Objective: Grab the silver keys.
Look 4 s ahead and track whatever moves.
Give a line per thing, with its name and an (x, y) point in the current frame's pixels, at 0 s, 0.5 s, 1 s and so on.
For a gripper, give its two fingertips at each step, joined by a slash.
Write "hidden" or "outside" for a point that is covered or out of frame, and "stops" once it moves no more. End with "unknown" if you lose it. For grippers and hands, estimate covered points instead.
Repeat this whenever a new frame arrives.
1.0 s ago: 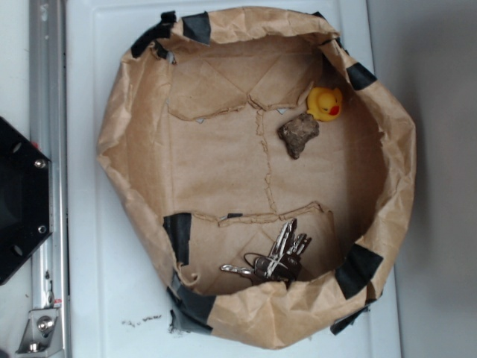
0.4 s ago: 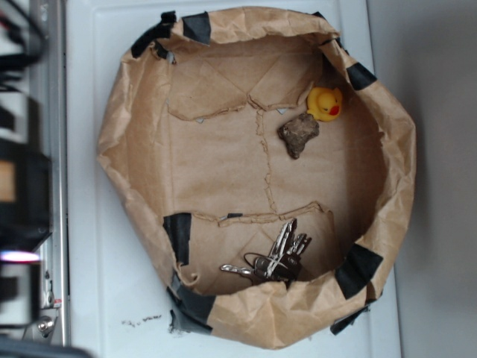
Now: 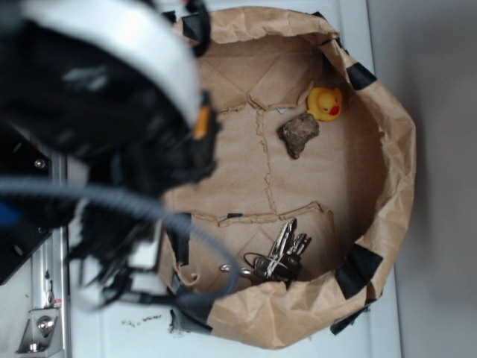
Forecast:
bunch of silver keys: (274, 256) (274, 256) (274, 256) (274, 256) (274, 256) hidden hidden (276, 234) (273, 199)
robot's right gripper: (153, 139)/(140, 240) (232, 116)/(228, 196) (223, 158)/(212, 229) (222, 192)/(213, 259) (261, 208)/(257, 272) (286, 237)/(285, 287) (283, 256)/(282, 279) (283, 193)/(287, 215) (268, 159)/(277, 183)

